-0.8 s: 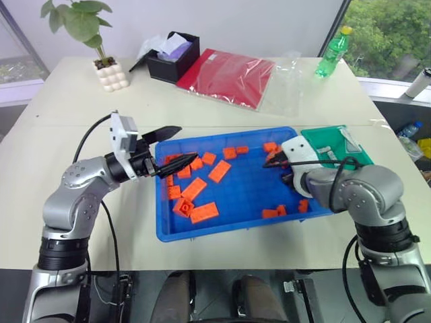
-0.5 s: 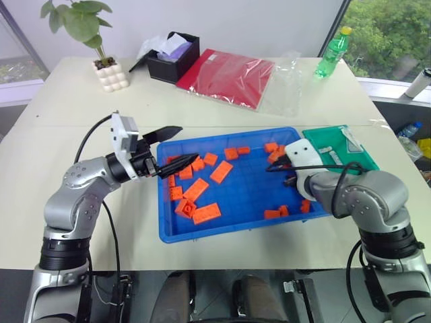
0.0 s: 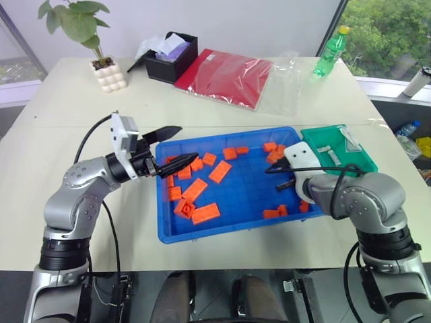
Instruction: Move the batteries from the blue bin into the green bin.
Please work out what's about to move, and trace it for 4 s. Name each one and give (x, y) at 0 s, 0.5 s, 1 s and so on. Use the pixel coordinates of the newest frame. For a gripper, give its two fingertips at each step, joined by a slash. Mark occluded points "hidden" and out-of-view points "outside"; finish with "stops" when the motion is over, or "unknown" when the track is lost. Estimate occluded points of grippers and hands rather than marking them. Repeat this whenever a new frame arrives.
blue plastic bin: (243, 183) (245, 183) (249, 183) stops
green plastic bin: (339, 157) (342, 156) (345, 156) (349, 156) (349, 156) (348, 157) stops
dark cylindrical battery: (286, 185) (288, 185) (293, 185) (296, 184) (295, 180) (290, 158) (306, 147) (340, 157) (346, 167)
left gripper: (182, 127)/(199, 154) (183, 130)/(198, 158) (189, 136)/(201, 166) (198, 143)/(206, 175) (197, 141)/(206, 174) (197, 139)/(206, 172) (198, 135)/(207, 166) (199, 128)/(208, 156) (195, 124)/(205, 151)
right gripper: (288, 184)/(277, 167) (284, 183)/(276, 166) (284, 183)/(278, 167) (289, 184)/(285, 172) (296, 183)/(295, 176) (292, 161)/(290, 153) (309, 150)/(307, 142) (340, 158)/(337, 148) (339, 166)/(332, 146)

